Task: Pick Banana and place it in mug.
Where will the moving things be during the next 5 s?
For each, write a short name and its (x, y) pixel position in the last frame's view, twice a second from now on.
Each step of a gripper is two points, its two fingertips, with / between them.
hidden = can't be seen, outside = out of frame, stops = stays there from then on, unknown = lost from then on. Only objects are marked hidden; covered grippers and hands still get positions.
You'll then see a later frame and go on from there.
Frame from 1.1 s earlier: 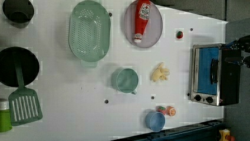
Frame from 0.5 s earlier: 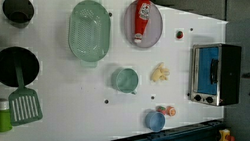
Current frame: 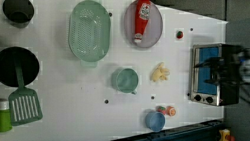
peeled yellow toy banana: (160, 73) (160, 73) (160, 72) (161, 71) (184, 69) (205, 67) (193, 74) (161, 82) (142, 82) (125, 83) (125, 83)
black robot gripper: (194, 66)/(204, 81) (163, 81)/(174, 91) (154, 75)/(164, 82) (154, 74)/(162, 77) (176, 72)/(183, 76) (196, 72)/(203, 76) (182, 79)/(190, 83) (151, 87)/(160, 91) (137, 84)/(148, 92) (124, 81)/(136, 93) (142, 80)/(155, 94)

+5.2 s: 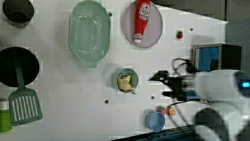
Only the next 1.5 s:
black robot gripper: (149, 80)/(162, 94) (206, 66)/(216, 85) (234, 67)/(241, 86) outside

